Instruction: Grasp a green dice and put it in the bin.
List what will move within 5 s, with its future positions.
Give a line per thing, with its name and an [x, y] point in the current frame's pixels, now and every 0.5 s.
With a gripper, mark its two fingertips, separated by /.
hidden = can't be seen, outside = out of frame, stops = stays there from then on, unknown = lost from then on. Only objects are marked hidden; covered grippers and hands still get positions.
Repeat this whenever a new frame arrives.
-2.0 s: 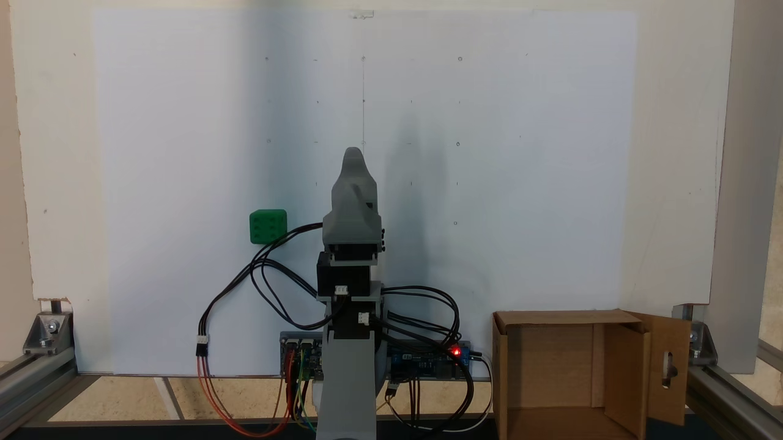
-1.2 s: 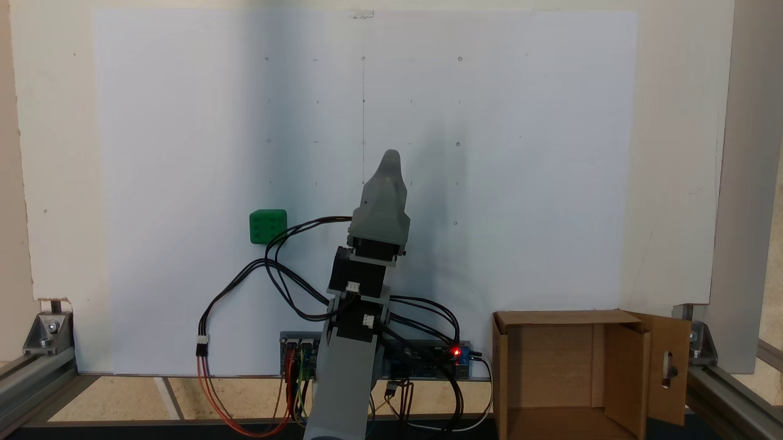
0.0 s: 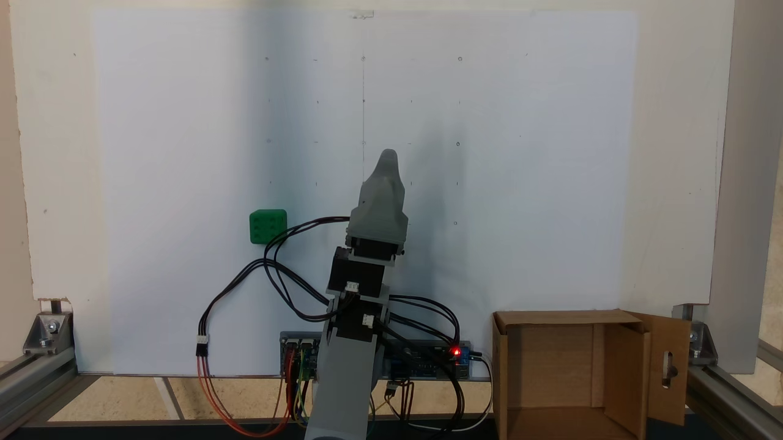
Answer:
grey robot gripper: [390, 150]/[387, 167] [387, 149]/[384, 166] [357, 146]/[357, 163] [327, 142]/[330, 160] [291, 182]/[295, 208] [296, 195]/[294, 239] [277, 182]/[278, 237] [266, 178]/[266, 237] [248, 185]/[248, 242] [262, 193]/[255, 248] [267, 199]/[258, 254]

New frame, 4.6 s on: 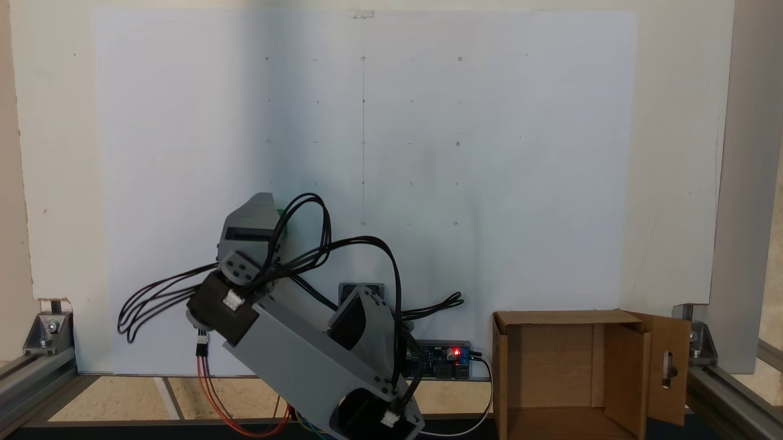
grey robot gripper: [264, 194]/[257, 249] [267, 200]/[258, 255] [269, 202]/[259, 257] [269, 197]/[259, 253] [270, 194]/[260, 251] [270, 190]/[260, 249] [270, 187]/[261, 247] [271, 199]/[261, 245] [270, 205]/[260, 241] [281, 190]/[271, 225] [402, 183]/[382, 211]

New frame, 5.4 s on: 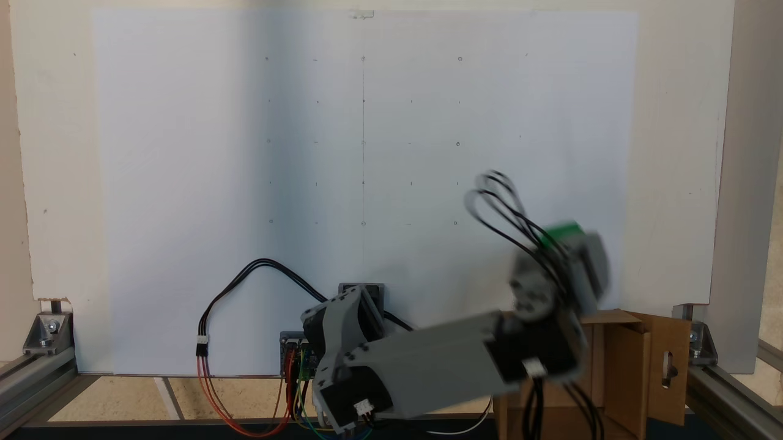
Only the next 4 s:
green dice: [564, 243] [582, 373] [580, 377] [578, 382] stops
grey robot gripper: [585, 244]/[552, 257] [599, 373]/[566, 375] [534, 274]/[511, 281] [469, 175]/[456, 187] [411, 98]/[406, 113] [378, 106]/[377, 121] [363, 121]/[363, 136] [360, 134]/[358, 157] [359, 146]/[355, 179]

